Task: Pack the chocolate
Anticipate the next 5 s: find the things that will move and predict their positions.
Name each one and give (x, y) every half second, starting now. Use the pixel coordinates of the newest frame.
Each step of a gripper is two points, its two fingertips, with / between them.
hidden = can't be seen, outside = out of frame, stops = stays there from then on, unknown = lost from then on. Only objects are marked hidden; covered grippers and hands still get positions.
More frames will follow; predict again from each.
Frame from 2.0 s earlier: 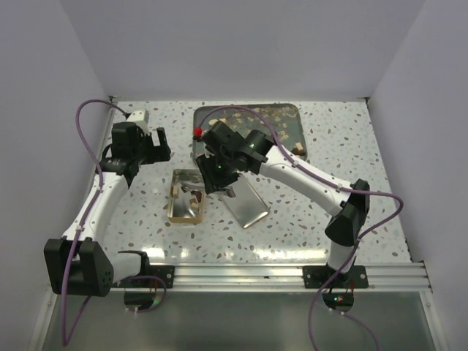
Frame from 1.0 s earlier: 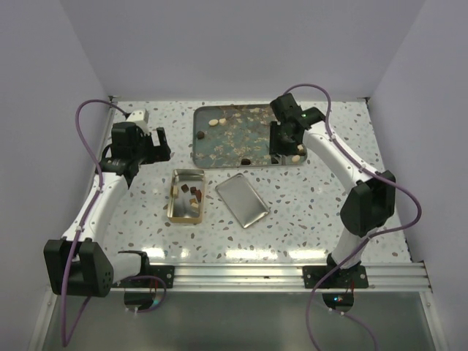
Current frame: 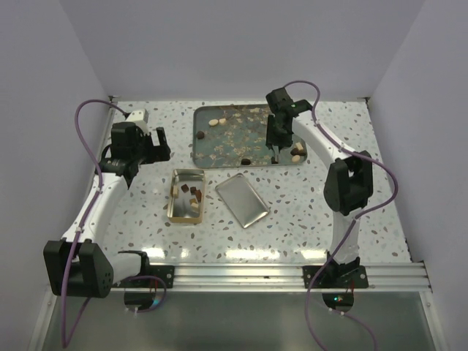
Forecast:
metal tongs: (275, 145) (275, 143) (263, 136) (227, 170) (207, 191) (206, 190) (222, 158) (223, 152) (217, 152) stops
brown chocolate piece: hidden hidden (255, 125) (209, 160) (186, 185) (184, 193) stops
robot's right gripper: (271, 148)/(279, 149) (271, 147)/(277, 147) (261, 140)/(267, 140) (221, 175)/(226, 173) (202, 199)/(209, 195) (201, 195)/(208, 191) (227, 157)/(235, 155) (219, 158)/(227, 156) (214, 154)/(222, 153) (212, 156)/(220, 155) (211, 156)/(217, 155)

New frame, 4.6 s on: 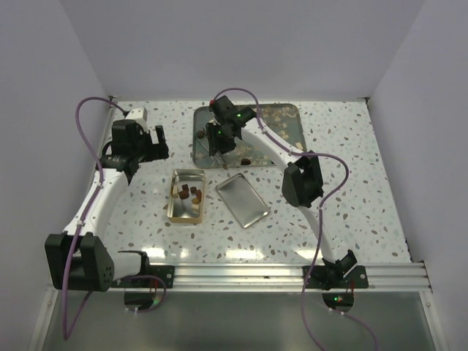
metal tongs: (214, 151) (215, 152) (213, 160) (209, 176) (206, 188) (202, 198) (202, 200) (202, 199) (211, 189) (248, 156) (254, 160)
round dark chocolate: (200, 135) (202, 134) (197, 141) (184, 157) (180, 173) (176, 187) (177, 196) (182, 208) stops
robot's right gripper: (211, 155)/(219, 154) (211, 156)/(217, 155) (220, 143)/(226, 141) (213, 177)/(218, 175) (204, 203)/(210, 200) (204, 203)/(210, 199) (203, 203)/(210, 199) (202, 203)/(210, 199) (205, 196)/(212, 193) (245, 160)/(253, 159) (253, 167)/(261, 166)

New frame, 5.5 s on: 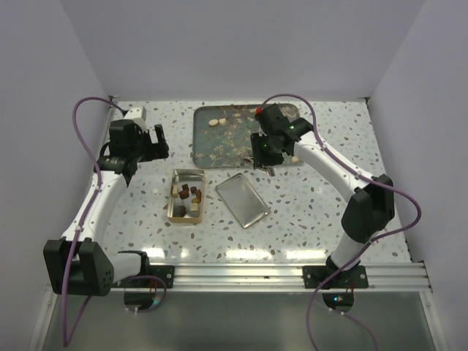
metal tongs: (258, 164) (259, 168) (260, 170) (260, 155) (241, 161) (211, 182) (203, 186) (214, 173) (250, 160) (281, 157) (285, 159)
oval dark chocolate: (246, 162) (247, 161) (249, 159) (249, 145) (226, 150) (191, 173) (182, 192) (184, 203) stops
robot's right gripper: (255, 167)/(264, 166) (254, 170)/(264, 169) (256, 172)/(263, 172) (257, 159)/(263, 159) (241, 162)/(247, 161) (207, 186)/(212, 184) (200, 189)/(207, 186) (203, 186)/(209, 183) (251, 153)/(257, 153) (278, 163)/(285, 164) (280, 161)/(289, 162)

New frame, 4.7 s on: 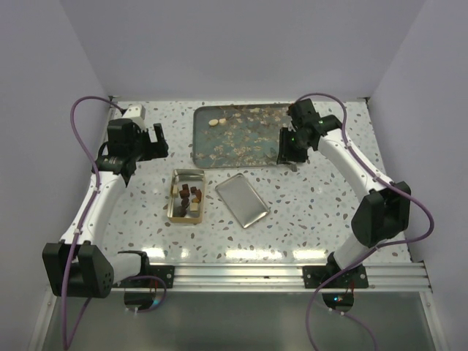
metal tongs: (283, 159) (287, 159) (287, 165) (286, 163) (282, 158) (247, 161) (214, 182) (206, 185) (228, 174) (274, 165) (304, 159)
square dark chocolate: (275, 160) (275, 160) (276, 160) (276, 155) (272, 147) (230, 148) (194, 173) (181, 195) (177, 203) stops
robot's right gripper: (278, 162)/(287, 163) (284, 160)/(292, 161) (283, 166)/(292, 167) (283, 169)/(289, 170) (280, 154)/(285, 156) (243, 162)/(249, 162) (209, 190)/(214, 188) (201, 188)/(209, 186) (236, 159)/(244, 159) (292, 158)/(300, 160) (301, 164)/(309, 166)

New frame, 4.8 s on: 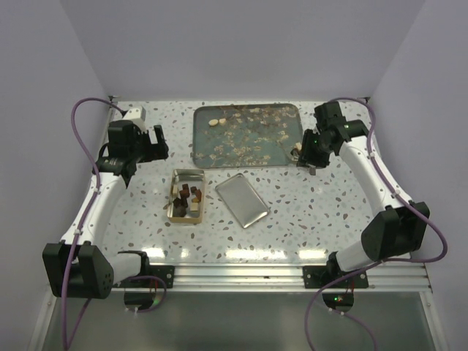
metal tongs: (302, 159) (306, 161) (306, 162) (306, 163) (305, 164) (302, 161) (297, 150) (301, 155) (304, 157) (302, 158) (299, 159)
robot's right gripper: (299, 165)/(307, 167) (304, 164)/(312, 167) (303, 164)/(311, 167) (303, 165)/(311, 168) (302, 168)/(310, 170) (299, 166)/(304, 168) (295, 153)/(300, 154) (299, 157)/(306, 160) (301, 158)/(309, 161) (299, 159)/(306, 161) (296, 160)/(303, 163)

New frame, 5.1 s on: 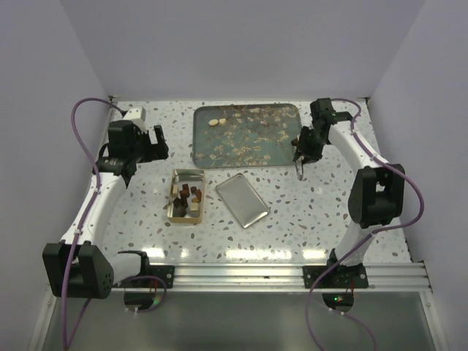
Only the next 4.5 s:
metal tongs: (298, 159) (298, 156) (298, 153) (296, 143) (296, 140) (320, 138) (333, 147) (330, 168) (329, 178) (325, 171)
robot's right gripper: (295, 160)/(302, 163) (294, 156)/(301, 159) (296, 156)/(301, 158) (294, 145)/(299, 147) (296, 143)/(300, 145) (317, 132)/(321, 134) (334, 149)/(338, 152) (329, 171)/(333, 174) (326, 178)/(330, 181) (325, 168)/(331, 172)

